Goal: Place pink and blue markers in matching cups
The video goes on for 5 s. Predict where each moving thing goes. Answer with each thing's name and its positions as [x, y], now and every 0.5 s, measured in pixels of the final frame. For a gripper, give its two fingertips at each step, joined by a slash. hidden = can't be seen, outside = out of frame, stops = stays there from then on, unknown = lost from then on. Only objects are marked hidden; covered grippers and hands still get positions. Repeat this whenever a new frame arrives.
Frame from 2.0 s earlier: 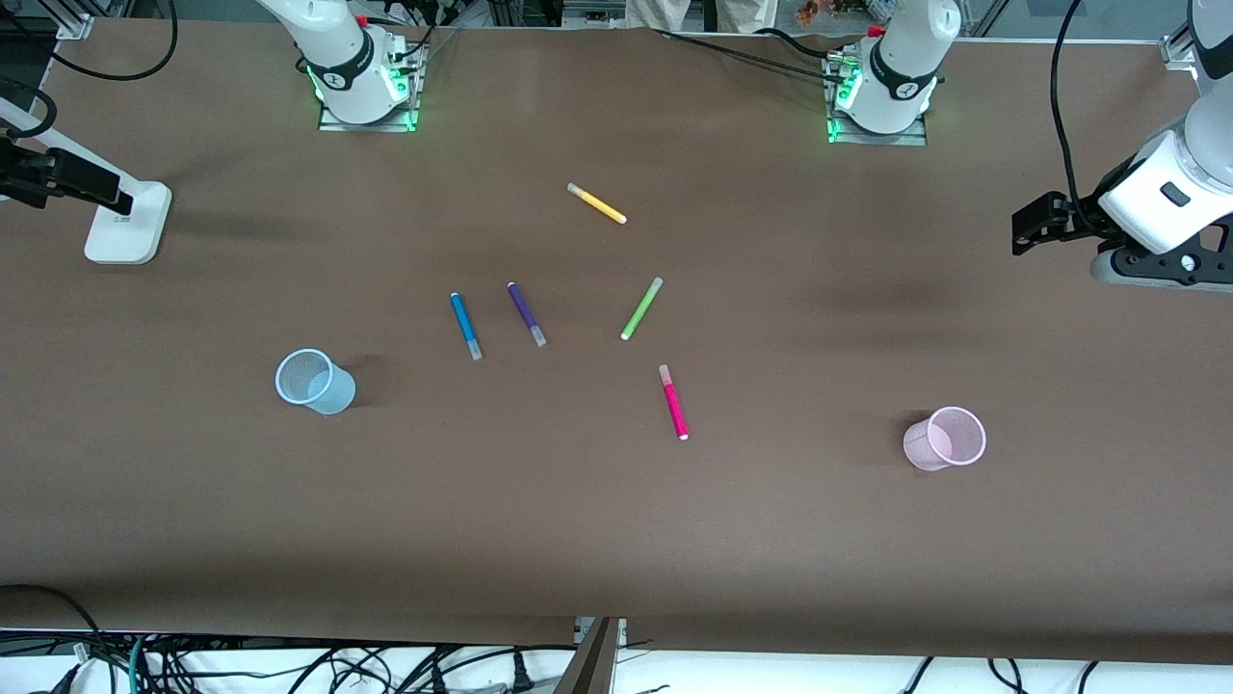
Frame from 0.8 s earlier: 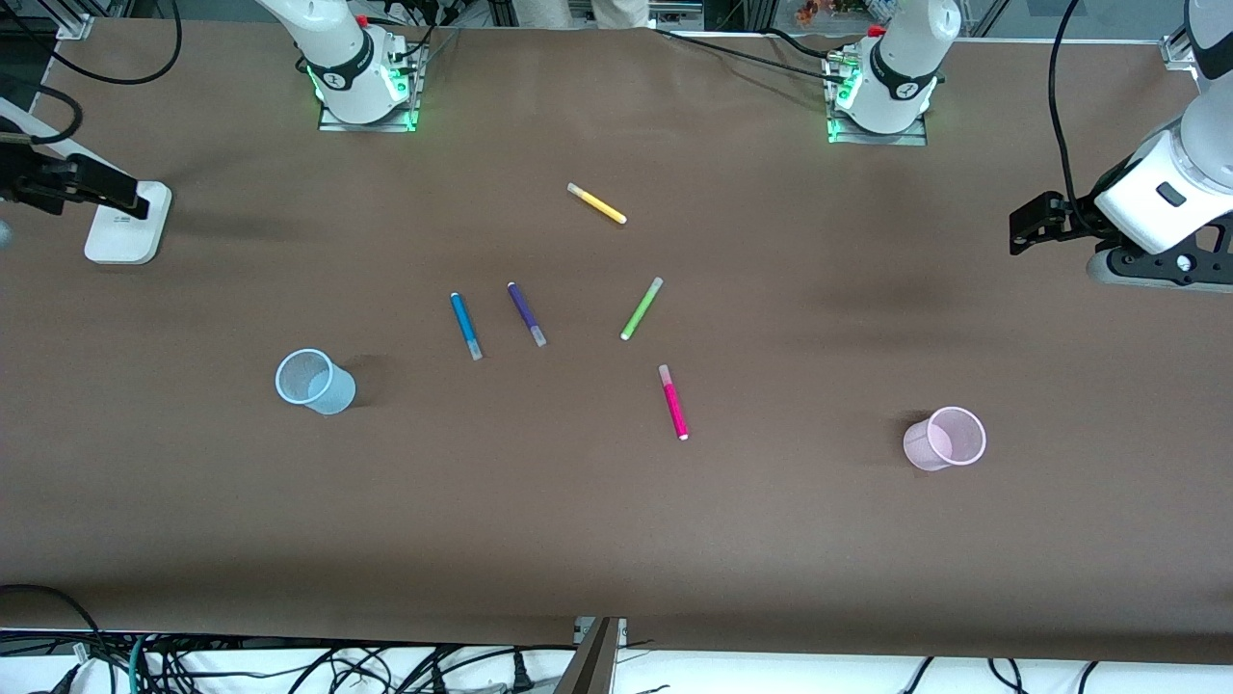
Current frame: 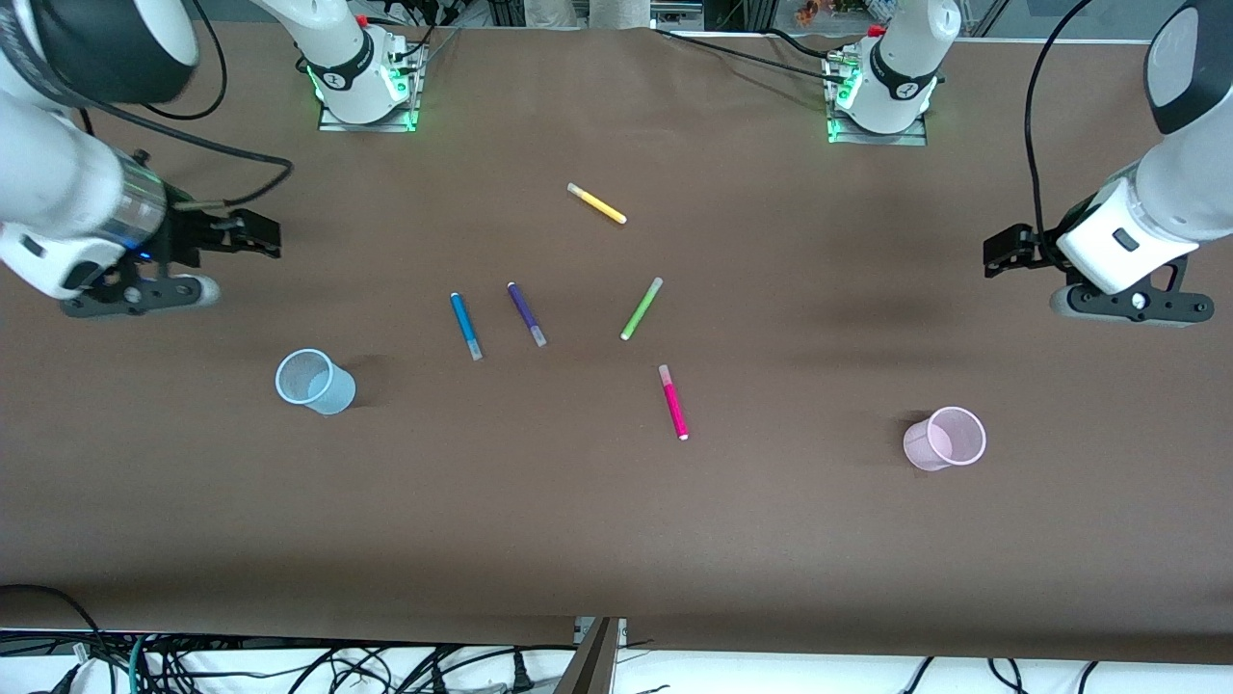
blue marker: [466, 326] [466, 326] [466, 326] [466, 326] hidden hidden hidden hidden hidden [366, 353] [319, 362]
robot's left gripper: [989, 270]/[1064, 276] [840, 331]/[904, 320] [726, 394]/[780, 380] [660, 381]/[709, 375] [650, 371]/[699, 367] [656, 372]/[688, 370] [666, 374]/[675, 374] [704, 359]/[713, 359] [800, 343]/[810, 346] [913, 329]/[923, 335] [1013, 349]/[1021, 358]
robot's right gripper: [201, 260]/[274, 251] [293, 302]/[358, 289] [356, 346]/[414, 331] [404, 363]/[456, 346] [427, 354]/[475, 339] [443, 346]/[487, 331] [460, 343]/[475, 338] [466, 349]/[474, 345] [424, 359]/[433, 354] [363, 361]/[370, 353] [324, 368]/[328, 358]

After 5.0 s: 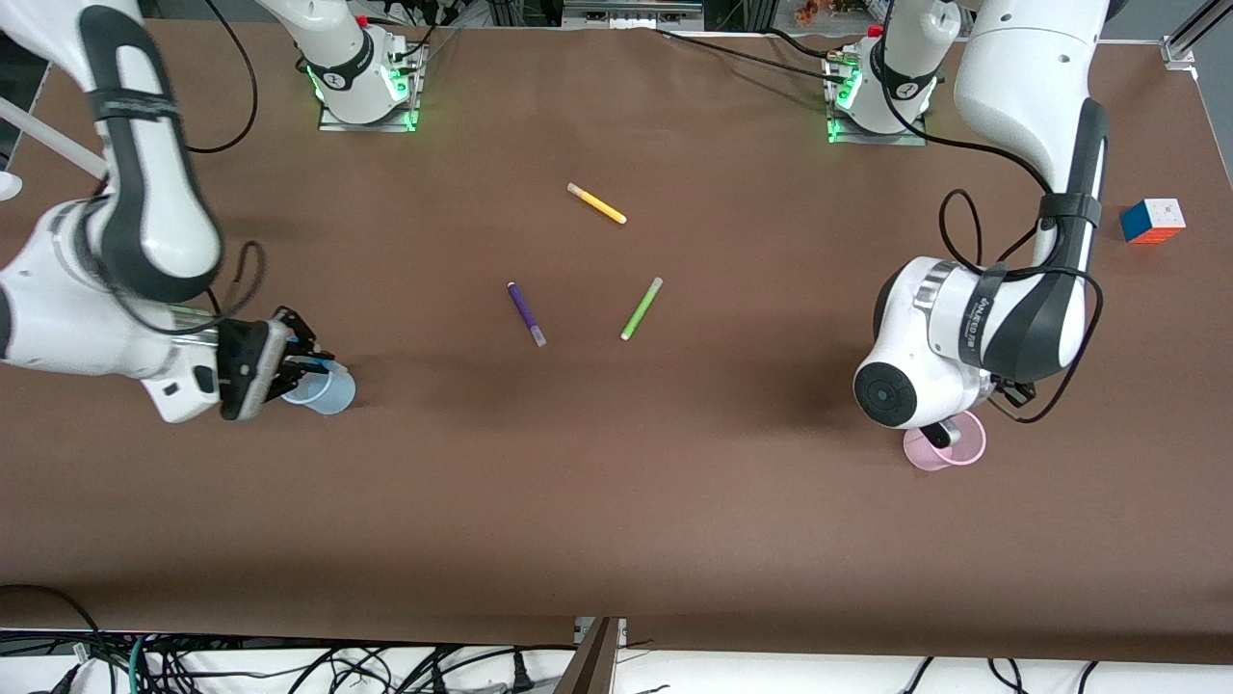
robot's left gripper: [1013, 350]/[1022, 358] [1016, 375]/[1023, 384] [1023, 382]/[1031, 391] [1009, 381]/[1033, 413] [985, 362]/[1035, 408] [1000, 331]/[1064, 364] [1028, 284]/[1107, 302] [1029, 277]/[1109, 281] [1033, 241]/[1110, 244] [1030, 228]/[1109, 234] [1027, 226]/[1106, 233]
robot's right gripper: [324, 368]/[327, 358] [328, 373]/[329, 363] [318, 370]/[318, 360] [313, 377]/[313, 367] [311, 381]/[312, 366] [283, 406]/[289, 351] [250, 396]/[271, 348] [238, 364]/[283, 342] [182, 300]/[244, 296] [87, 215]/[165, 213] [74, 196]/[150, 197]

